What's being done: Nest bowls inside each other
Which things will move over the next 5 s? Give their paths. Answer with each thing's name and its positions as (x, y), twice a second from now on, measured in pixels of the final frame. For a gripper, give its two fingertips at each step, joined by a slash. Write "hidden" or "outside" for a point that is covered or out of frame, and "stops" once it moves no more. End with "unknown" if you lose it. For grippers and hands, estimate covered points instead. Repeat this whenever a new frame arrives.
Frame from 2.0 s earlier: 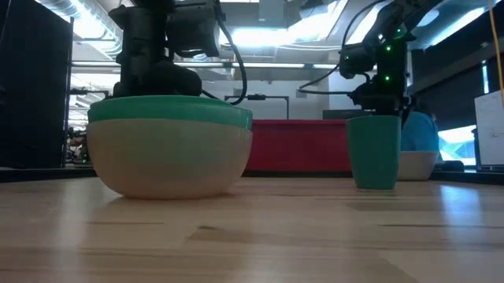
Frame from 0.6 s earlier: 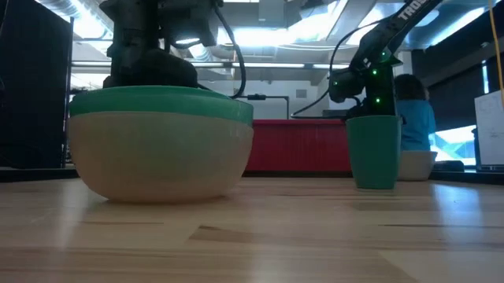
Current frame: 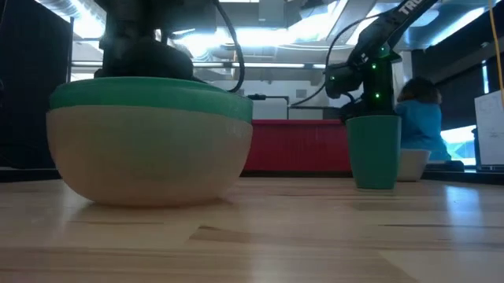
white bowl: (395, 165) (359, 159) (332, 117) (304, 75) (289, 95) (277, 126) (274, 149) (274, 156) (273, 160) stops
beige bowl: (150, 155) (147, 155) (100, 132) (54, 110) (32, 97) (19, 91) (16, 91) (61, 77) (135, 55) (202, 52) (243, 75)
green bowl: (151, 130) (150, 130) (104, 105) (59, 80) (39, 67) (26, 62) (23, 61) (65, 51) (136, 33) (200, 34) (241, 58)
left gripper: (112, 139)/(121, 136) (110, 138)/(120, 135) (69, 110)/(79, 107) (28, 82)/(38, 79) (10, 67)/(20, 63) (1, 61)/(10, 57) (0, 61)/(8, 57) (37, 56)/(45, 52) (100, 47)/(108, 44) (159, 52)/(167, 48) (198, 73)/(206, 69)
right gripper: (381, 161)/(377, 160) (369, 153)/(365, 152) (341, 108)/(337, 106) (313, 63)/(310, 60) (312, 78)/(309, 74) (307, 109)/(304, 105) (306, 125)/(299, 125) (314, 102)/(307, 101) (324, 63)/(323, 58) (342, 34)/(346, 28) (375, 44)/(376, 40)

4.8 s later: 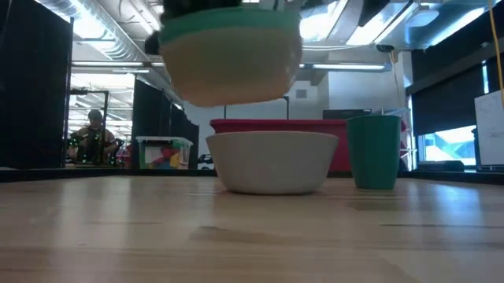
beige bowl: (231, 66) (257, 86) (265, 98) (273, 110) (274, 138) (274, 127) stops
green bowl: (229, 49) (254, 69) (263, 81) (270, 93) (275, 120) (275, 109) stops
left gripper: (187, 64)/(195, 61) (210, 84)/(217, 80) (217, 95)/(225, 91) (222, 105)/(231, 101) (210, 116)/(240, 111) (210, 115)/(242, 108) (195, 52)/(229, 49) outside outside outside outside
right gripper: (359, 28)/(365, 23) (393, 63)/(390, 60) (394, 66)/(390, 62) (393, 66)/(389, 63) (393, 66)/(389, 63) (394, 66)/(390, 63) (439, 50)/(430, 45) outside outside outside outside

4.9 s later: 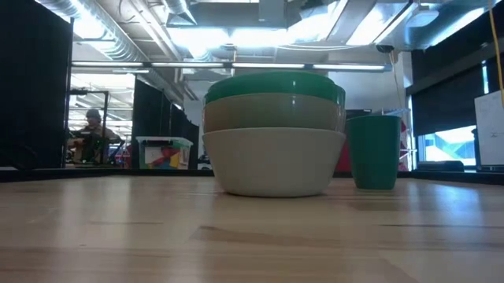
blue-gray bowl: hidden hidden (500, 106) (424, 51) (329, 22) (287, 31) (286, 44) (293, 52) (281, 61) (282, 65) (283, 67)
right gripper: outside outside outside outside outside outside outside (316, 35)/(313, 30) (321, 45)/(317, 41) (315, 51)/(311, 46) (315, 49)/(305, 45)

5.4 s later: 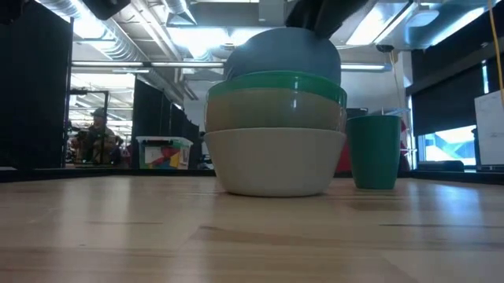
blue-gray bowl: (282, 68) (282, 81) (282, 84) (282, 86) (282, 86) (282, 86) (282, 86) (282, 86) (282, 86) (282, 86) (274, 92)
left gripper: outside outside outside outside outside (83, 19)/(80, 39) (83, 36)/(82, 64) (83, 58)/(85, 96) (107, 70)/(102, 110) (147, 72)/(139, 111) (184, 83)/(177, 114)
right gripper: (317, 39)/(283, 39) (325, 23)/(309, 17) (329, 48)/(317, 43) (332, 68)/(322, 64) (363, 61)/(353, 52) (425, 47)/(416, 32) (424, 78)/(414, 59) (407, 121)/(396, 98) (375, 113)/(367, 97) (346, 104)/(342, 96) (320, 108)/(316, 102)

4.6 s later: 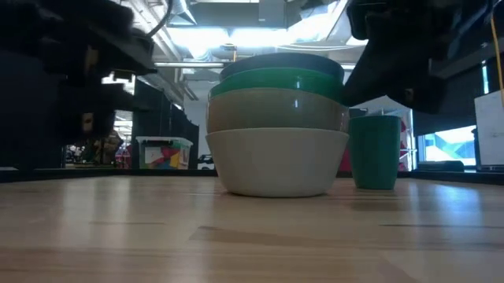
white bowl: (277, 162) (266, 162) (253, 163) (251, 163) (254, 163) (259, 163) stops
beige bowl: (278, 124) (266, 130) (254, 133) (252, 133) (254, 137) (259, 140) stops
green bowl: (279, 106) (268, 112) (257, 116) (255, 116) (257, 119) (261, 123) stops
blue-gray bowl: (282, 86) (272, 94) (257, 97) (256, 98) (257, 101) (261, 105) stops
left gripper: (157, 71)/(150, 108) (191, 86)/(184, 115) (201, 68)/(195, 98) (201, 72)/(199, 95) (201, 78)/(196, 96) (191, 32)/(187, 58) outside outside outside (148, 0)/(163, 10) (153, 16)/(163, 29)
right gripper: (342, 105)/(338, 98) (314, 108)/(311, 103) (286, 103)/(283, 97) (285, 102)/(282, 97) (289, 95)/(286, 90) (306, 59)/(303, 54) outside outside outside (392, 16)/(391, 13) (387, 32)/(387, 28)

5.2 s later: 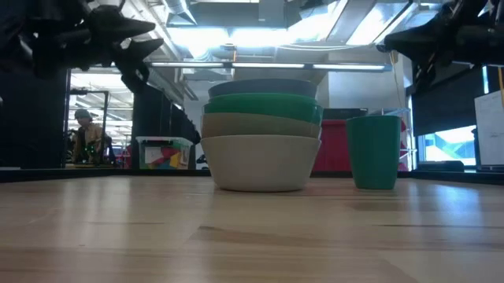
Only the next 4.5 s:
left gripper: (156, 26)/(164, 42) (142, 41)/(150, 57) (121, 47)/(128, 59) (113, 72)/(120, 83) (124, 80)/(127, 86) (131, 89)/(131, 92) (132, 95)/(132, 97) stops
right gripper: (384, 42)/(384, 39) (377, 49)/(376, 46) (382, 63)/(382, 60) (386, 61)/(386, 58) (384, 71)/(384, 68) (383, 80)/(383, 77) (383, 86)/(383, 82) stops

